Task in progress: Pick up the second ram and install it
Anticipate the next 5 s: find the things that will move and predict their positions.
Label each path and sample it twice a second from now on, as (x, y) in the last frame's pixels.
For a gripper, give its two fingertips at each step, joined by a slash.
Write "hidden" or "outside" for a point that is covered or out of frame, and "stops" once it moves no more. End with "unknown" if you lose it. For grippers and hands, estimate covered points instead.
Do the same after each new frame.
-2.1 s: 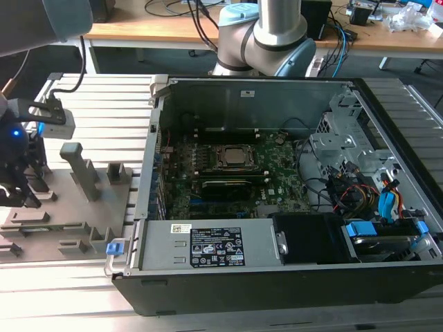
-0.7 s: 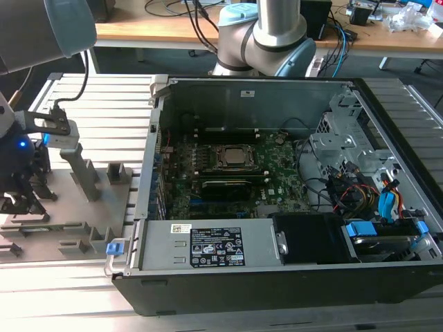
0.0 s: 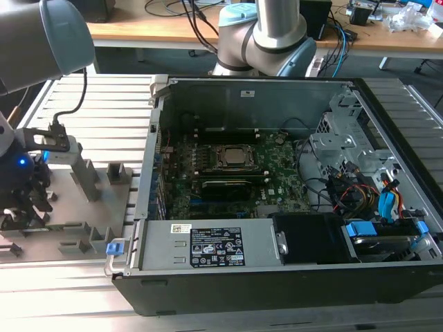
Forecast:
black robot gripper: (39, 226)/(47, 210) (39, 232)/(49, 216) (41, 235)/(50, 218) (43, 237)/(51, 221) (44, 234)/(50, 223) (45, 232)/(48, 225) stops

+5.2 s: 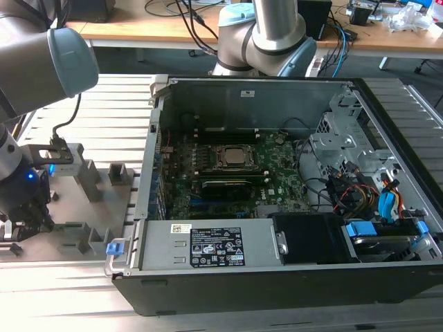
green RAM stick: (42, 228) (40, 225) (37, 222) (35, 219) (32, 216) (28, 211) (24, 207) (19, 201) (13, 194) (7, 186) (4, 178)
black robot gripper: (46, 230)/(47, 226) (43, 227)/(45, 223) (40, 225)/(42, 221) (38, 222)/(40, 218) (35, 219)/(37, 215) (30, 214)/(33, 210) (27, 211)/(29, 207) (21, 205)/(23, 201) (15, 198)/(17, 194) (8, 191)/(10, 187) outside

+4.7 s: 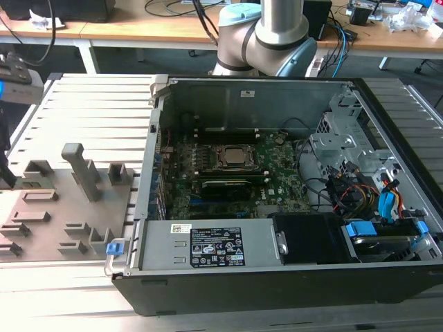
green RAM stick: (4, 183) (3, 175) (2, 167) (1, 159) (0, 150) (14, 149) (30, 148) (47, 148) (65, 148) (86, 147) (106, 146)
black robot gripper: (6, 188)/(8, 184) outside outside outside outside outside outside outside (69, 151)/(71, 146) (89, 150)/(91, 145) (110, 149)/(111, 144)

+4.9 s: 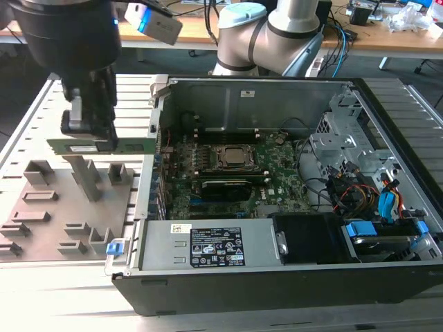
green RAM stick: (102, 146) (124, 145) (146, 144) (168, 143) (190, 142) (212, 141) (232, 140) (247, 138) (262, 137) (271, 134) (271, 131)
black robot gripper: (105, 149)/(107, 144) (128, 149)/(129, 143) (151, 148)/(151, 142) (173, 147)/(174, 141) (195, 146)/(196, 141) (218, 145)/(218, 140) (238, 143)/(238, 139) (254, 141)/(253, 137) (269, 140)/(269, 135) (278, 137)/(277, 132) (278, 134)/(277, 130)

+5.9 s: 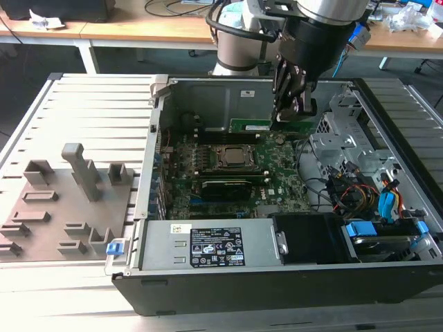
green RAM stick: (271, 126) (272, 128) (272, 129) (271, 129) (271, 129) (271, 129) (271, 129) (269, 136) (268, 139) (267, 142) (266, 144)
black robot gripper: (278, 129)/(277, 124) (279, 131)/(278, 126) (279, 132)/(278, 128) (277, 132)/(276, 127) (276, 131)/(276, 127) (276, 131)/(276, 127) (276, 132)/(276, 128) (274, 138)/(273, 134) (273, 142)/(272, 137) (272, 145)/(271, 140) (272, 147)/(271, 142)

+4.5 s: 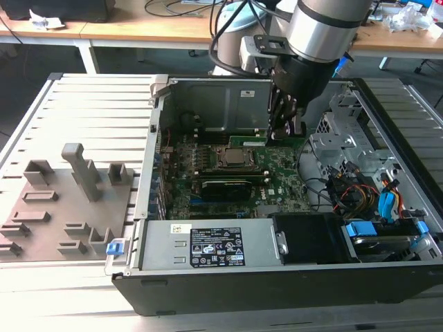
green RAM stick: (267, 142) (266, 144) (266, 146) (265, 148) (265, 150) (264, 152) (264, 154) (264, 156) (263, 159) (261, 161) (260, 162)
black robot gripper: (272, 145)/(271, 140) (272, 147)/(271, 142) (271, 149)/(270, 144) (271, 150)/(270, 146) (270, 152)/(269, 149) (270, 154)/(269, 151) (269, 156)/(268, 153) (269, 158)/(268, 155) (267, 161)/(267, 158) (266, 163)/(265, 160) (264, 164)/(264, 160)

